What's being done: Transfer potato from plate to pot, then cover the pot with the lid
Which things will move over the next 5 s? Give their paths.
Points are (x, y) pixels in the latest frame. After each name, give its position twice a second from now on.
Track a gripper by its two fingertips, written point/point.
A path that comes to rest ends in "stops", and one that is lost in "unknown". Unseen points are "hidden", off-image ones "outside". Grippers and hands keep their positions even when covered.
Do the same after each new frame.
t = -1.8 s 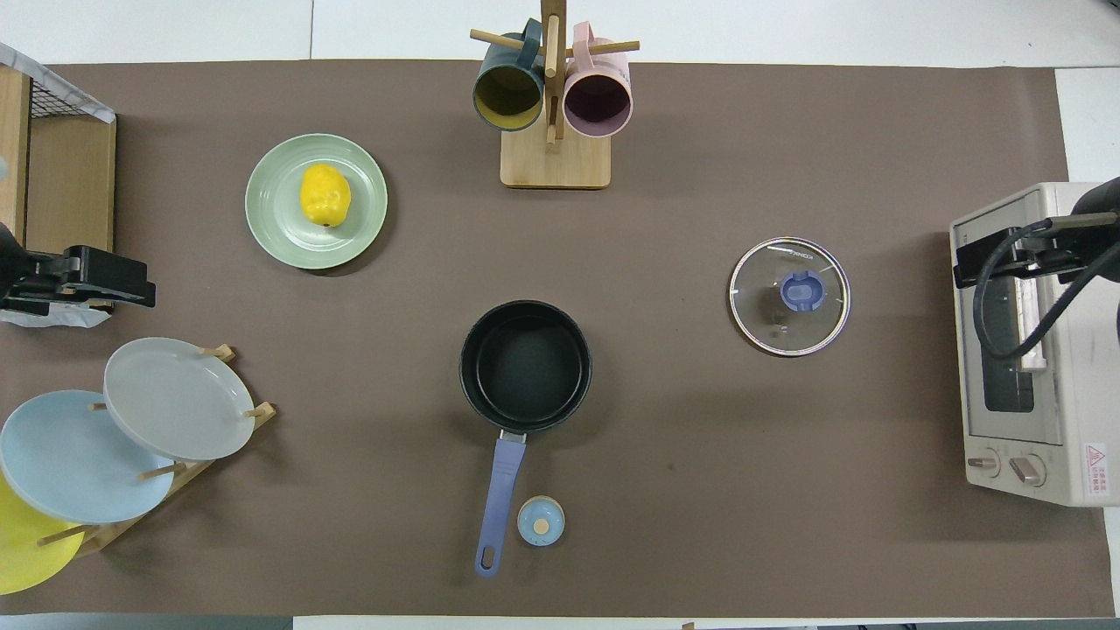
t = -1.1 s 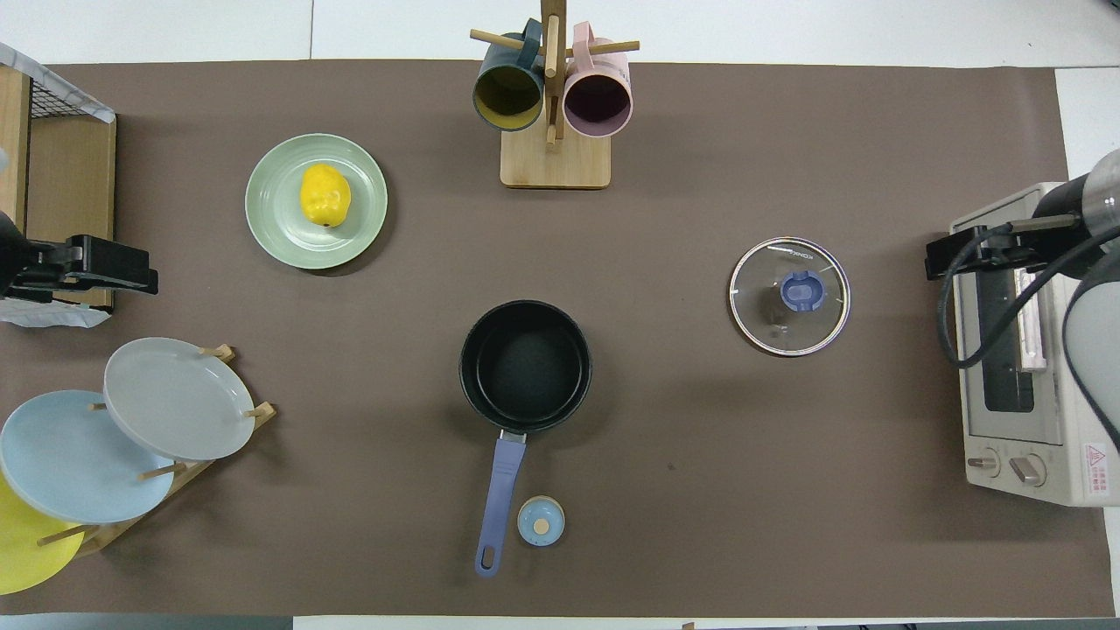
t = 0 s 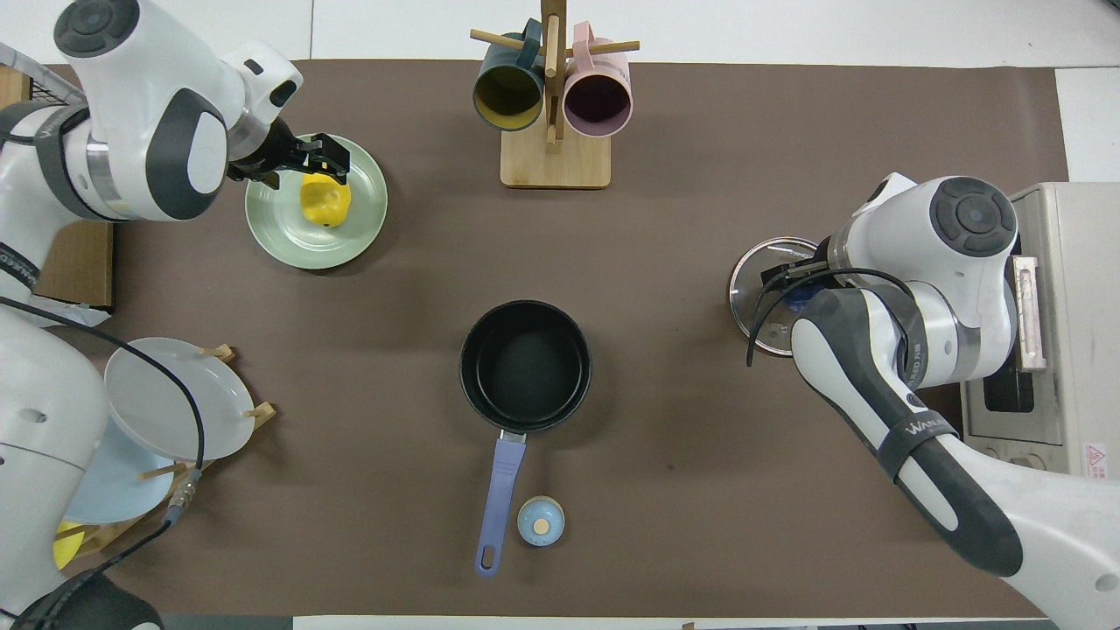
yellow potato: (324, 194) (324, 194) (320, 195) (319, 196) (444, 309) (524, 382) (533, 390) (535, 392) (535, 392) (535, 392) hidden
glass lid with blue knob: (789, 296) (789, 296) (783, 295) (781, 294) (815, 290) (833, 287) (800, 287) (777, 288) (761, 289) (614, 308) hidden
robot's left gripper: (343, 177)/(282, 182) (343, 182)/(282, 184) (343, 192)/(303, 194) (338, 177)/(290, 184) (507, 318)/(458, 327) (550, 370)/(506, 377) (558, 380)/(517, 387) (562, 377)/(509, 386) (524, 331)/(453, 346) (289, 241)/(202, 252) (174, 240)/(83, 251)
robot's right gripper: (836, 272)/(774, 283) (824, 277)/(778, 285) (813, 276)/(772, 284) (873, 246)/(820, 258) (921, 260)/(861, 273) (871, 252)/(815, 268) (830, 254)/(775, 272) (823, 254)/(768, 271) (752, 264)/(698, 278) (638, 291)/(587, 299) (534, 335)/(487, 342)

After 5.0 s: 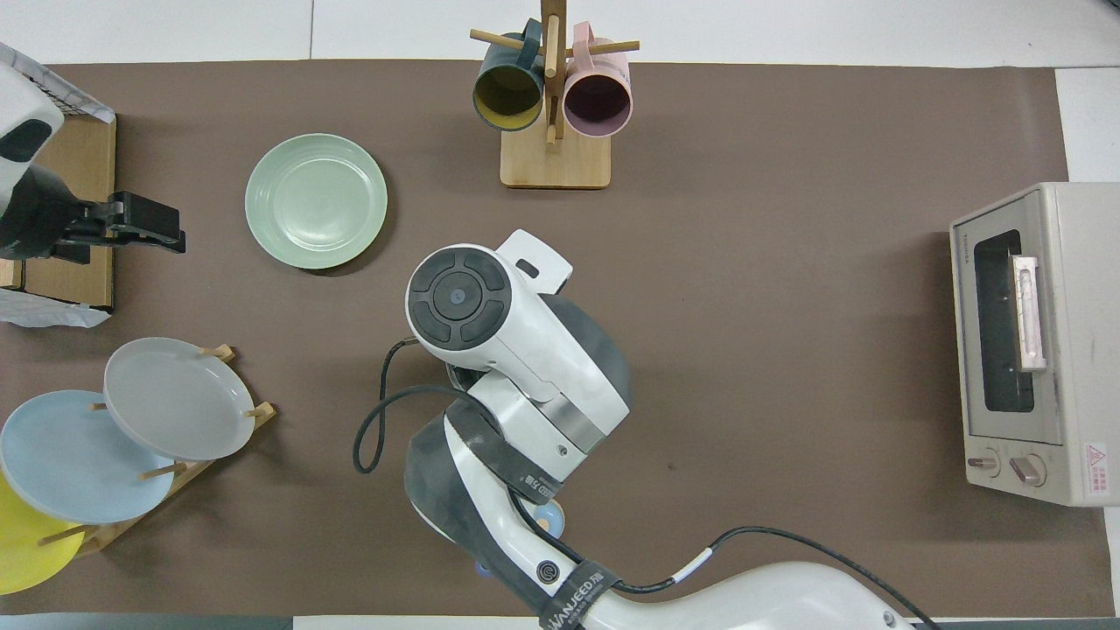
robot's left gripper: (177, 240)/(87, 251) (137, 249)/(35, 258) (161, 269)/(61, 275) (170, 274)/(72, 280) (174, 283)/(76, 293) (176, 283)/(79, 294) (174, 283)/(77, 294) (159, 282)/(60, 295) stops
robot's right gripper: (533, 336)/(486, 343) (546, 334)/(499, 340) (547, 349)/(500, 353) (550, 350)/(503, 352) (550, 351)/(501, 352) (573, 321)/(498, 320) (763, 224)/(674, 225) (989, 249)/(889, 262) (1008, 273)/(911, 286) (1044, 284)/(947, 293) (1048, 278)/(949, 287)

